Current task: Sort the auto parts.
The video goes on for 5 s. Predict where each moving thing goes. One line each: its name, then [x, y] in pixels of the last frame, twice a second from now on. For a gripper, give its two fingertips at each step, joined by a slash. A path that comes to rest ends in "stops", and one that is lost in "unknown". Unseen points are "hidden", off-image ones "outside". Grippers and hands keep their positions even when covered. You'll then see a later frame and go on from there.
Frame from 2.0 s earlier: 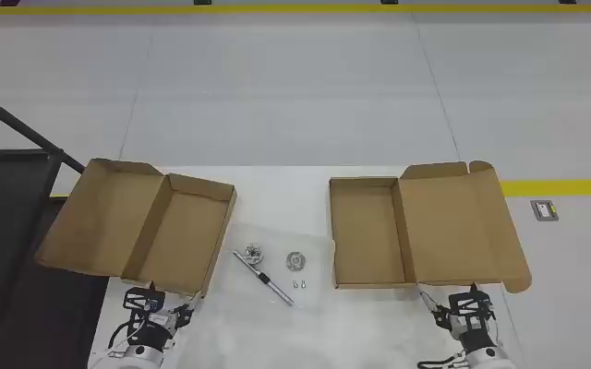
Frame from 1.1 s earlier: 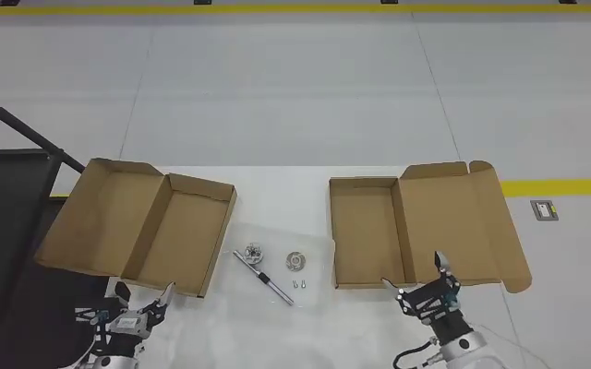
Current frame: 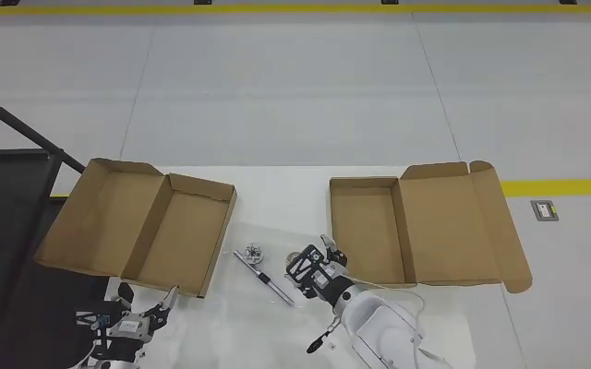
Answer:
round metal flange: [295, 261] [295, 261] [295, 261] [295, 261] [295, 261] [295, 261] [301, 241] [306, 222] [322, 208] hidden hidden
robot's right gripper: [284, 278]/[328, 235] [274, 290]/[311, 241] [269, 287]/[293, 241] [279, 274]/[293, 247] [285, 269]/[296, 248] [291, 264]/[295, 256] [269, 252]/[275, 243] [299, 224]/[304, 215] [328, 203]/[335, 196] [359, 210]/[367, 206] [359, 216]/[367, 212]

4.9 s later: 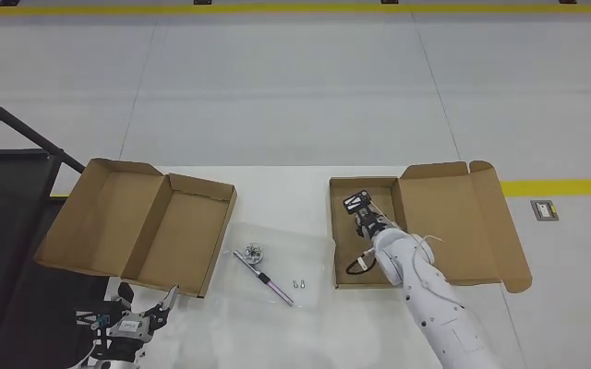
robot's right gripper: [359, 216]/[366, 212] [354, 220]/[373, 210] [331, 220]/[351, 202] [286, 291]/[300, 250] [277, 292]/[299, 241] [279, 298]/[301, 249] [288, 288]/[298, 265] [290, 293]/[297, 272] [291, 290]/[294, 278] [292, 276]/[292, 275] [288, 249]/[288, 248]

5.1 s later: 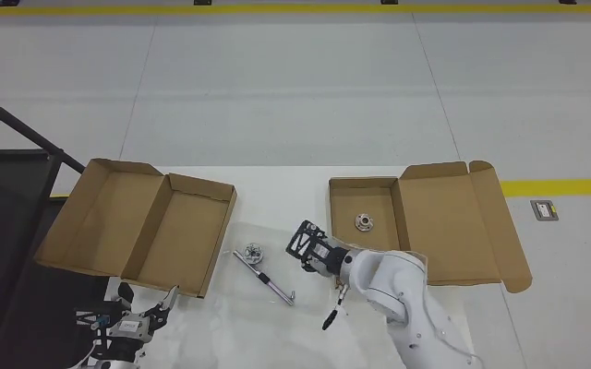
small silver bolt: hidden [332, 225] hidden hidden hidden hidden [369, 244] stops
robot's right gripper: [291, 243]/[292, 242] [332, 221]/[333, 219] [362, 230]/[363, 230] [369, 242]/[370, 242] [365, 245]/[373, 240] [327, 253]/[337, 240] [292, 288]/[296, 271] [292, 296]/[295, 276] [291, 301]/[293, 276] stops

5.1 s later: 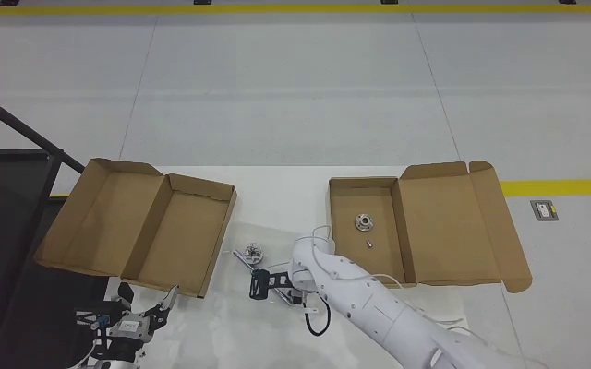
small silver bolt: [369, 244] [369, 244] [369, 244] hidden hidden hidden hidden hidden hidden [368, 232] [368, 232]
small silver bolt: [293, 295] [293, 295] hidden hidden [317, 226] hidden hidden hidden hidden hidden hidden
robot's left gripper: [120, 285]/[181, 288] [120, 285]/[181, 288] [120, 285]/[181, 288] [120, 285]/[181, 288] [120, 285]/[181, 288] [120, 285]/[181, 288] [120, 285]/[181, 288] [120, 285]/[181, 288] [120, 285]/[181, 288] [126, 270]/[189, 285] [157, 236]/[215, 274]
robot's right gripper: [292, 303]/[293, 280] [292, 298]/[293, 281] [290, 280]/[290, 279] [276, 249]/[276, 248] [308, 226]/[308, 225] [336, 224]/[336, 224] [363, 244]/[363, 244] [359, 245]/[364, 242] [357, 245]/[370, 234] [325, 251]/[341, 227] [326, 326]/[346, 251]

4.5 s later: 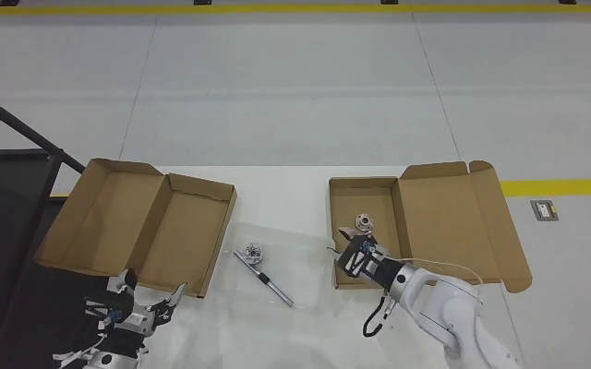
cylindrical metal assembly: [253, 254] [253, 254] [253, 254] [253, 254] [253, 254] [253, 254] [253, 254] [253, 254] [254, 255] [252, 255] [233, 246]
robot's left gripper: [126, 270]/[189, 285] [157, 236]/[215, 274] [175, 241]/[225, 285] [218, 243]/[252, 297] [228, 242]/[261, 296] [242, 244]/[270, 292] [240, 233]/[268, 275] [241, 232]/[270, 270] [252, 242]/[265, 258] [249, 245]/[264, 263] [225, 229]/[238, 247]
robot's right gripper: [325, 251]/[341, 227] [326, 326]/[346, 251] stops

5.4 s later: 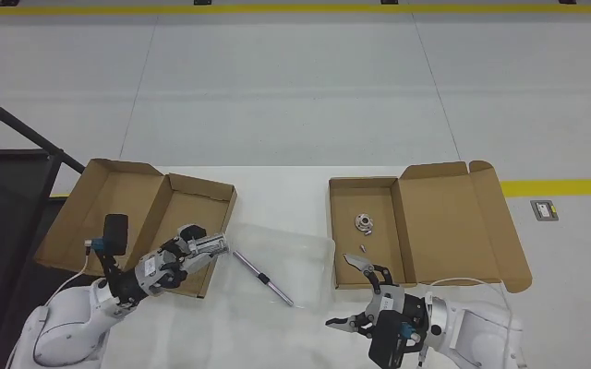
cylindrical metal assembly: [210, 245] [167, 232] [160, 228] [177, 221] stops
robot's left gripper: [205, 230]/[211, 252] [157, 221]/[174, 230] [149, 224]/[168, 229] [169, 211]/[188, 215] [177, 213]/[195, 219] [161, 204]/[201, 216] [171, 190]/[211, 220] [223, 220]/[244, 279] [232, 223]/[243, 284] [266, 233]/[251, 292] [266, 238]/[249, 296]

